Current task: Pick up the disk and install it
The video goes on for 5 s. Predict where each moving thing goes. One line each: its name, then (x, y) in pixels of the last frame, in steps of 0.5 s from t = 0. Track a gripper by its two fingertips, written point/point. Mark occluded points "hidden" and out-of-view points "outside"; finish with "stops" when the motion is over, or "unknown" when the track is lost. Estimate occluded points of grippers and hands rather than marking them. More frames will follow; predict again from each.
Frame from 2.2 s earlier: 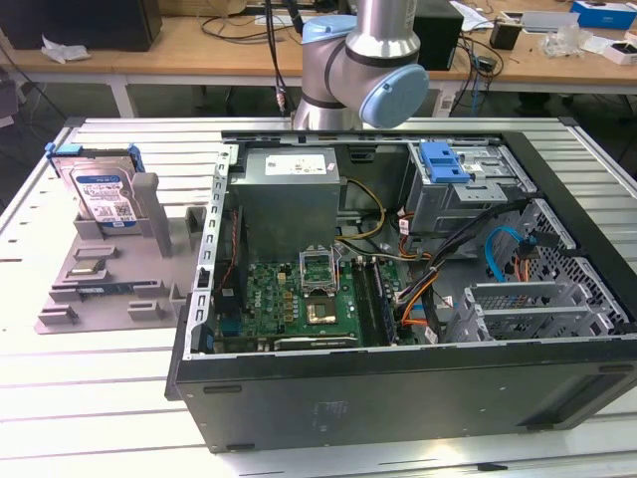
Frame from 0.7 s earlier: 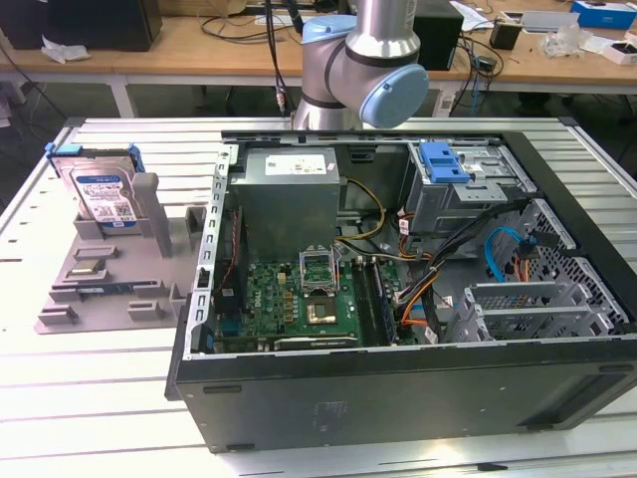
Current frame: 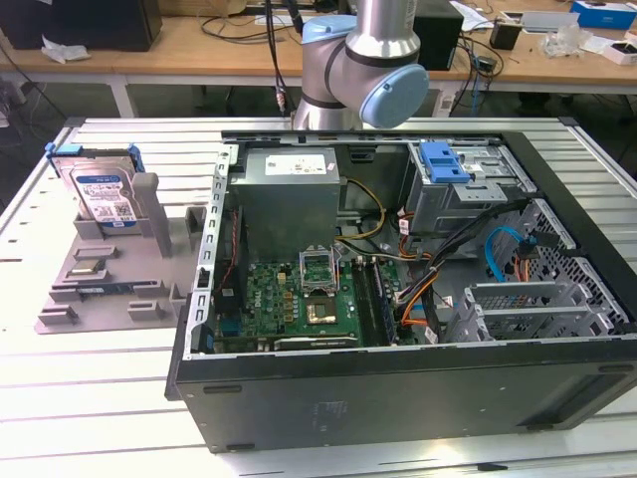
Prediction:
gripper: (15, 147)/(15, 147) (16, 147)/(16, 147) (16, 147)/(16, 147) (17, 147)/(17, 147) (17, 146)/(17, 147) (18, 147)/(17, 147) (18, 147)/(18, 147) (18, 147)/(18, 147) (22, 142)/(14, 152) (25, 135)/(8, 158) (26, 133)/(9, 157)

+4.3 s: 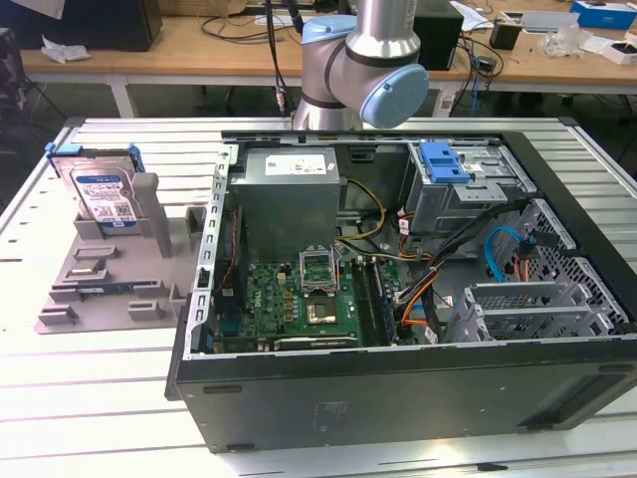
gripper: (24, 139)/(11, 155) (26, 134)/(8, 158) (30, 129)/(13, 152) (40, 122)/(23, 144) (57, 122)/(42, 143) (66, 126)/(52, 146) (71, 128)/(58, 148) (76, 133)/(64, 152) (79, 138)/(67, 158) (80, 142)/(70, 161) (83, 146)/(74, 165)

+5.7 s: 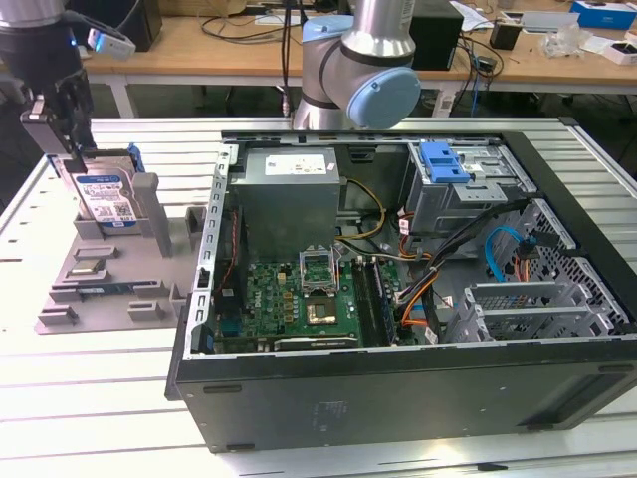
gripper: (89, 154)/(80, 173) (93, 161)/(84, 181) (94, 165)/(86, 185) (95, 167)/(86, 186) (99, 167)/(90, 186) stops

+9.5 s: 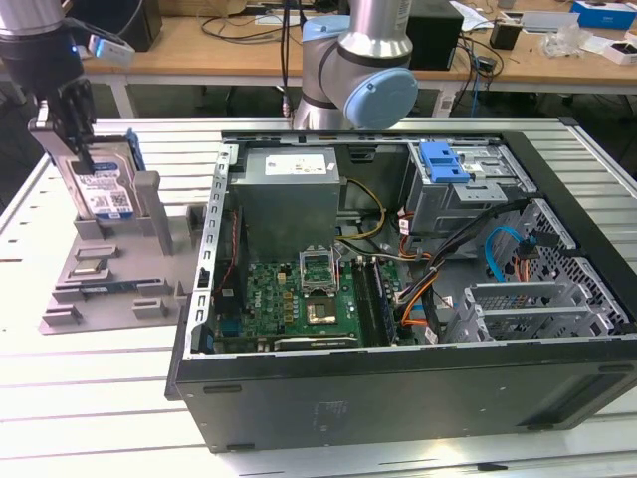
hard disk in blue caddy: (99, 178) (99, 177) (99, 176) (99, 175) (99, 175) (98, 174) (96, 172) (95, 169) (93, 166) (92, 163) (90, 160)
gripper: (93, 163)/(87, 175) (92, 162)/(86, 173) (91, 160)/(86, 171) (91, 159)/(85, 171) (91, 159)/(85, 171) (90, 158)/(85, 170) (89, 155)/(83, 167) (88, 154)/(83, 166) (87, 152)/(82, 163) (85, 147)/(79, 158) (83, 141)/(77, 153)

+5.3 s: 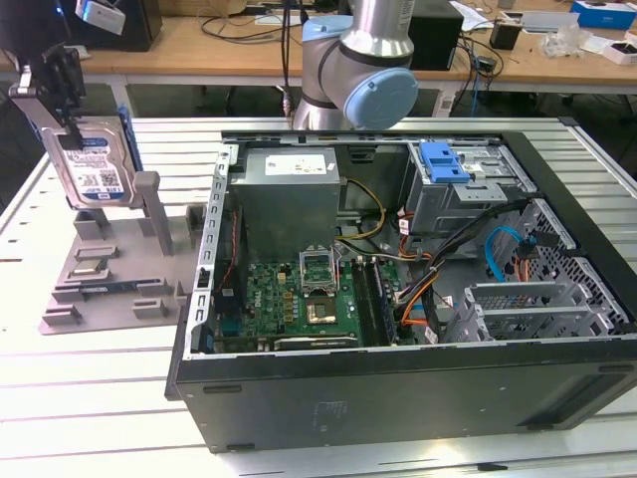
hard disk in blue caddy: (90, 158) (88, 154) (86, 150) (84, 145) (83, 141) (81, 136) (79, 132) (77, 127) (75, 123) (74, 119) (73, 116)
gripper: (81, 138)/(75, 150) (80, 135)/(73, 146) (77, 130)/(71, 141) (76, 126)/(69, 137) (74, 123)/(68, 134) (72, 119)/(65, 129) (69, 112)/(62, 123) (67, 107)/(60, 117) (65, 103)/(58, 113) (63, 98)/(55, 109) (61, 93)/(53, 103)

